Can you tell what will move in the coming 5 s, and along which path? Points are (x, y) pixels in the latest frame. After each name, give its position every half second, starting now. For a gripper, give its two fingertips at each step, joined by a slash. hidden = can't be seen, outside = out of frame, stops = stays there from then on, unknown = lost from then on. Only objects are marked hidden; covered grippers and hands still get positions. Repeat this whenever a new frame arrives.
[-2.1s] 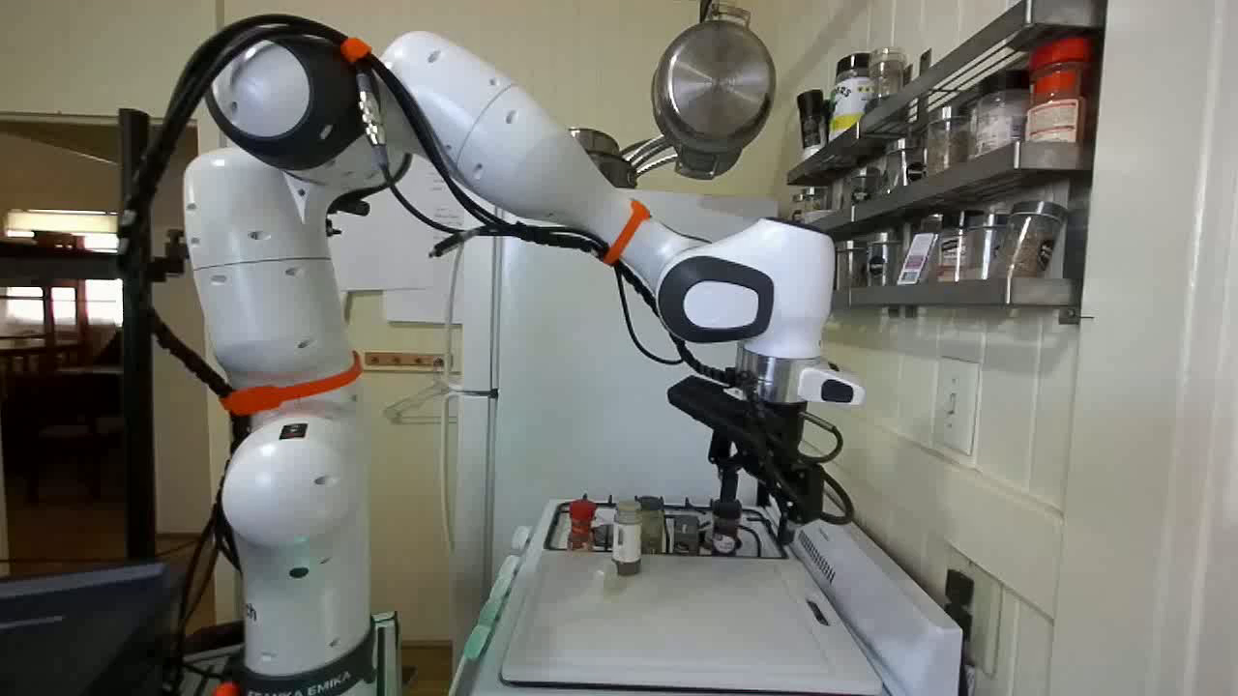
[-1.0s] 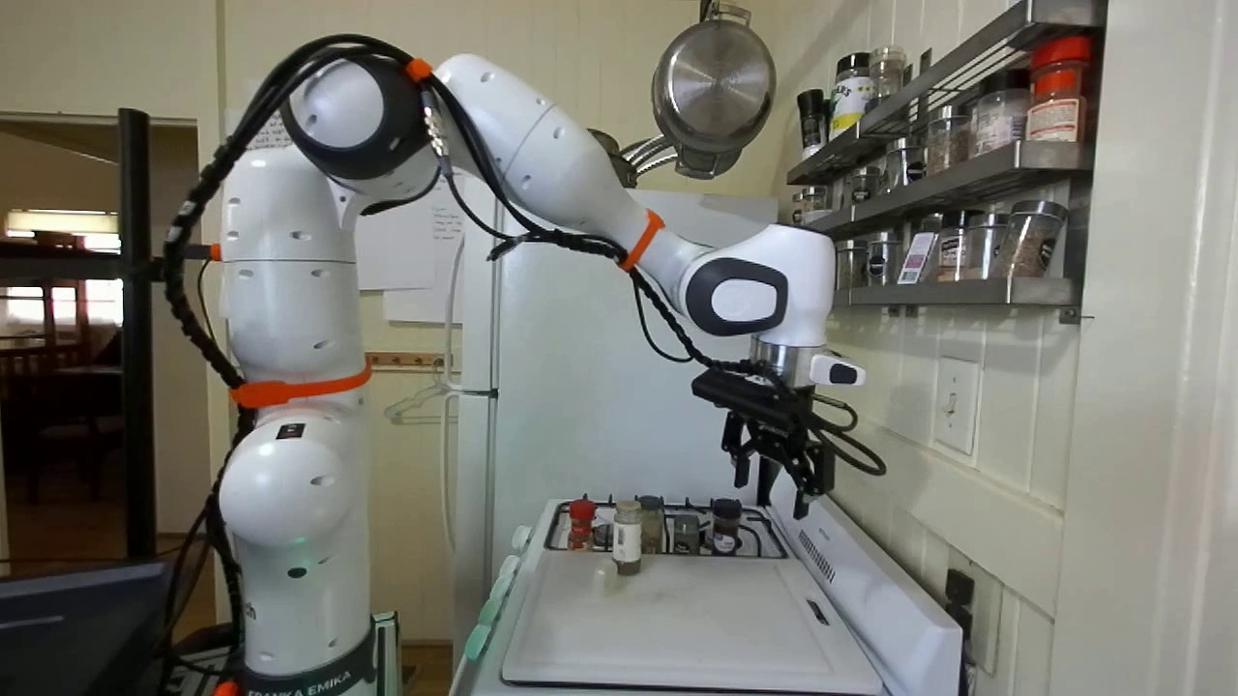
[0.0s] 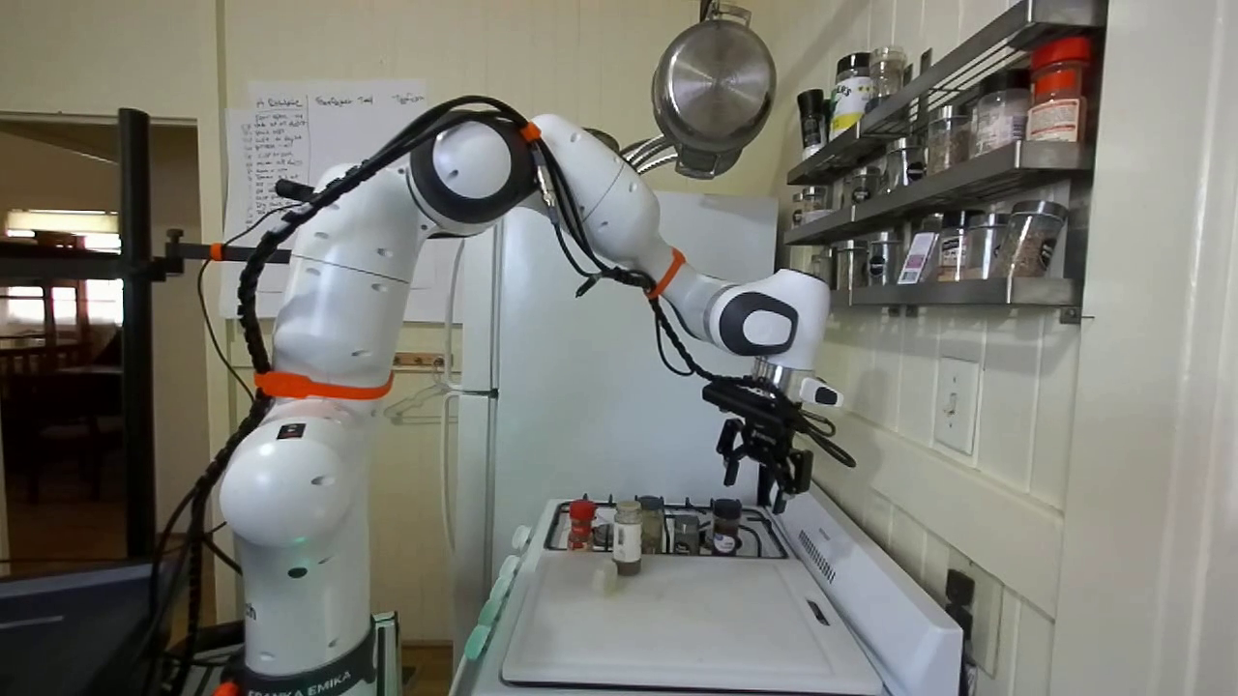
gripper: (776, 513)/(730, 488) (772, 510)/(726, 485) (785, 511)/(739, 489) (776, 512)/(732, 489) (773, 512)/(731, 490) (789, 514)/(748, 492) (776, 511)/(737, 489) (761, 512)/(723, 490) (755, 519)/(717, 496) (748, 523)/(710, 499) (737, 526)/(713, 510)

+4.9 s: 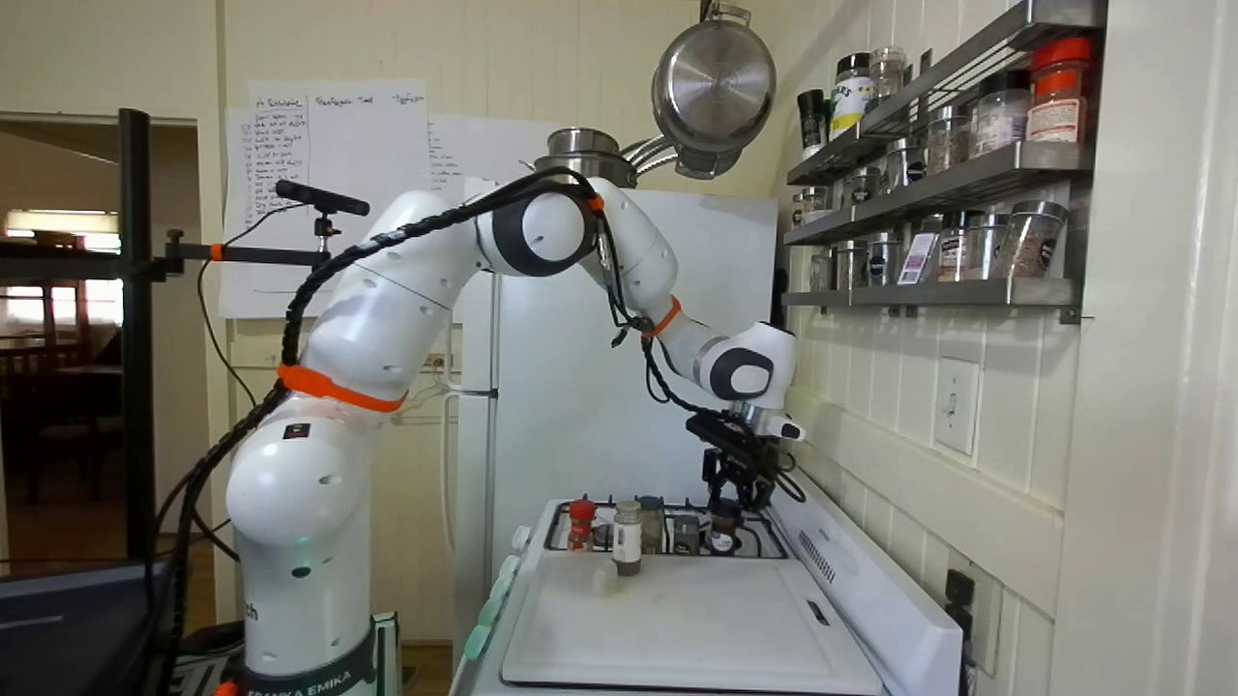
gripper: (737, 526)/(713, 510) (738, 526)/(715, 511) (742, 505)/(720, 491) (739, 488)/(717, 475) (733, 492)/(714, 477) (722, 507)/(706, 489) (718, 517)/(704, 496) (716, 521)/(702, 499) stops

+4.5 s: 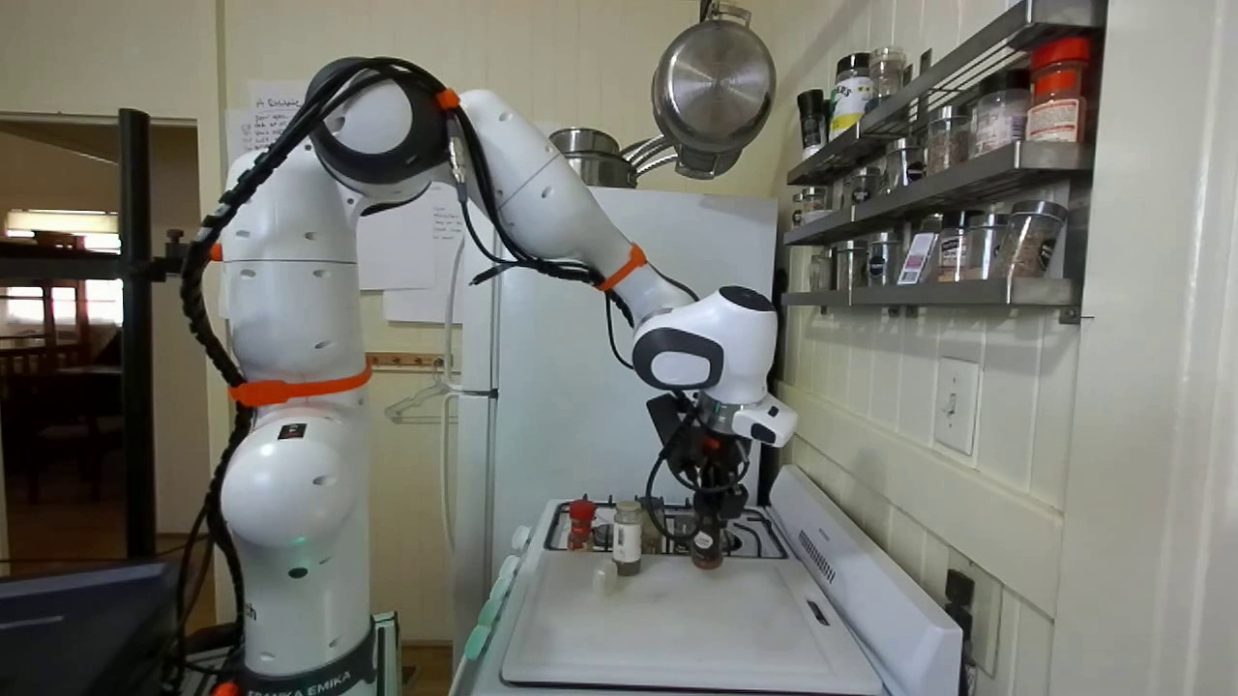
black-lidded spice jar: (708, 536) (705, 537) (701, 539) (699, 542) (702, 548) (704, 554) (705, 559) (714, 562) (735, 567) (756, 572) (763, 570)
gripper: (717, 527)/(705, 503) (714, 530)/(702, 504) (716, 539)/(704, 511) (713, 536)/(703, 509) (717, 541)/(708, 514) (719, 548)/(710, 521) (720, 552)/(711, 525) (728, 554)/(718, 530) (753, 565)/(738, 544) (774, 561)/(757, 541) (786, 558)/(758, 526)

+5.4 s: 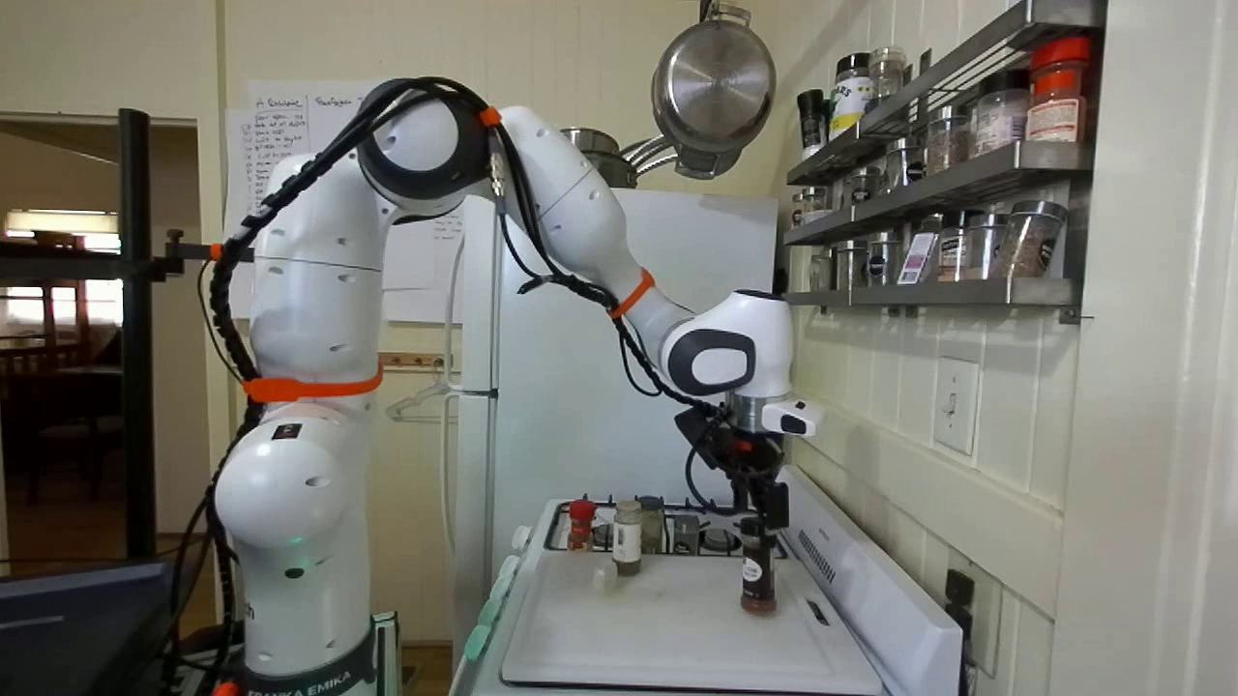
gripper: (767, 547)/(740, 514) (747, 550)/(726, 516) (727, 560)/(710, 525) (713, 574)/(696, 543) (724, 581)/(702, 557) (728, 582)/(704, 560) (733, 586)/(707, 565) (732, 590)/(707, 570) (745, 587)/(720, 569) (756, 580)/(729, 564) (760, 569)/(731, 551)

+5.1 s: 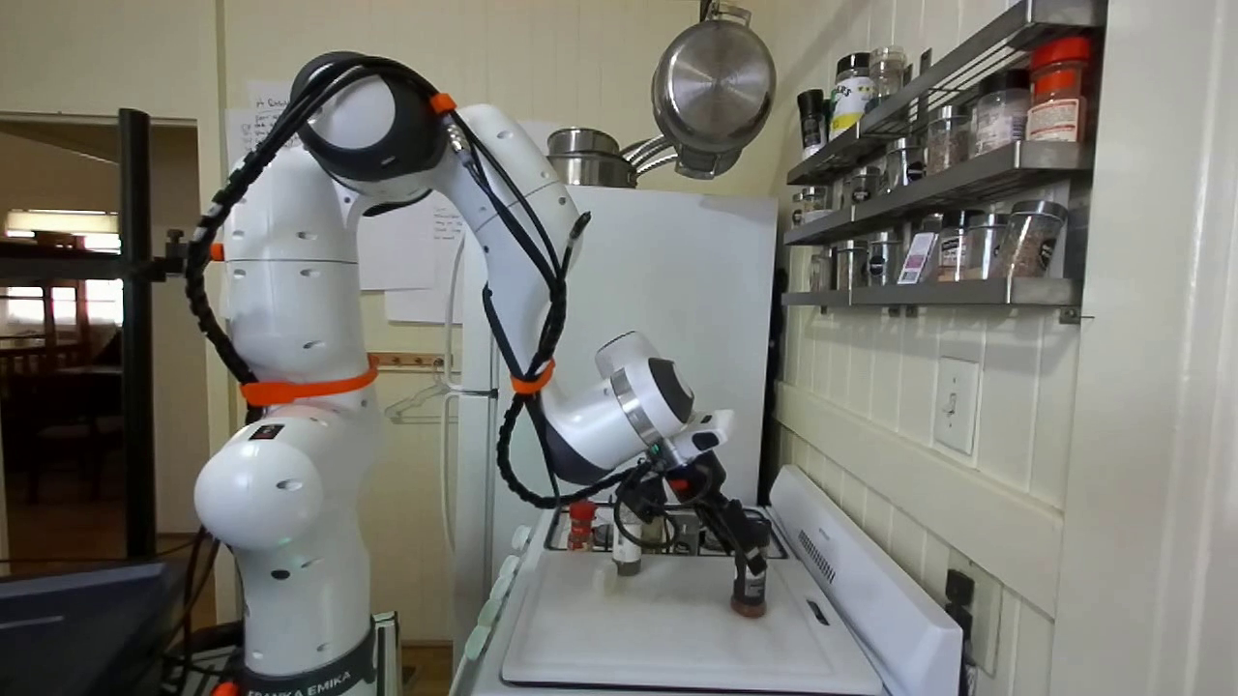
black-lidded spice jar: (750, 568) (750, 568) (750, 568) (750, 567) (750, 563) (749, 559) (745, 535) (737, 494) (730, 447) (724, 391) (723, 368)
gripper: (760, 569)/(731, 550) (764, 573)/(737, 551) (762, 582)/(735, 559) (759, 587)/(744, 574) (761, 586)/(748, 574) (760, 581)/(745, 571) (744, 572)/(729, 563) (733, 527)/(720, 520) (734, 460)/(721, 458) (730, 407)/(718, 408) (730, 383)/(719, 385)

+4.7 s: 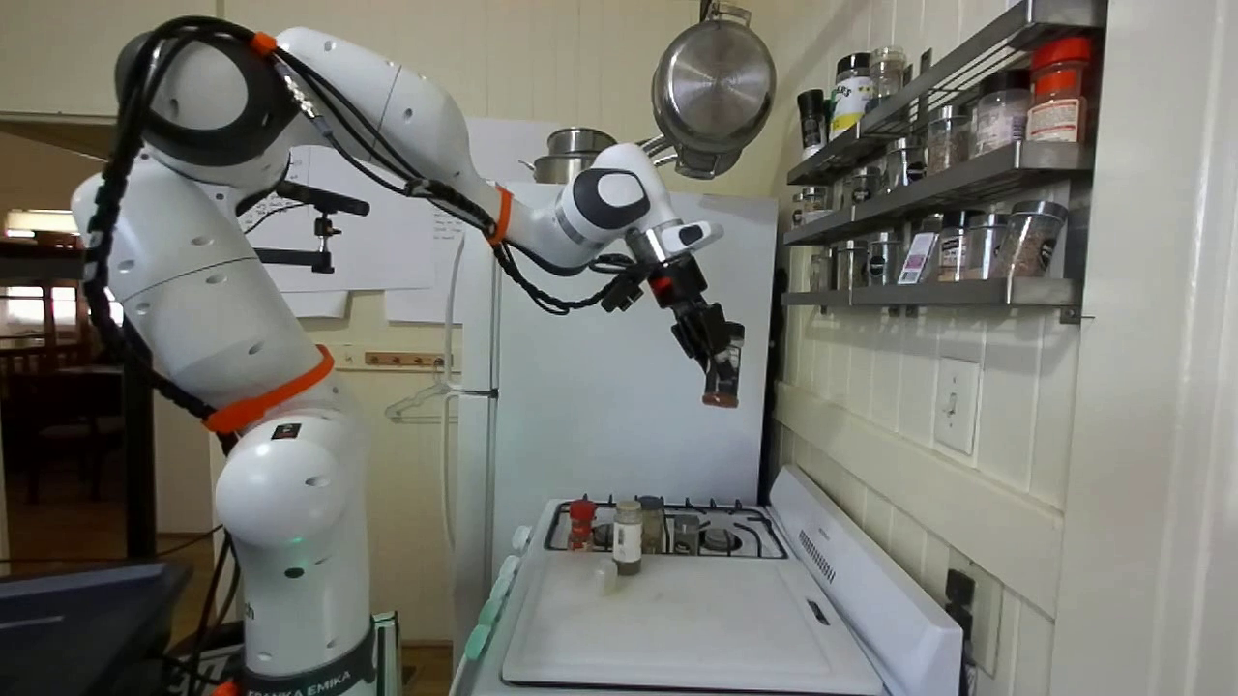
black-lidded spice jar: (723, 365) (723, 371) (724, 352) (727, 327) (742, 276) (763, 227) (767, 192) (772, 166) (778, 141) (802, 94) (826, 67)
gripper: (729, 380)/(718, 382) (730, 385)/(719, 387) (732, 373)/(721, 377) (733, 338)/(722, 345) (748, 291)/(737, 300) (775, 229)/(764, 243) (778, 193)/(768, 208) (783, 198)/(772, 213) (790, 144)/(779, 163) (812, 88)/(800, 112) (844, 54)/(830, 81)

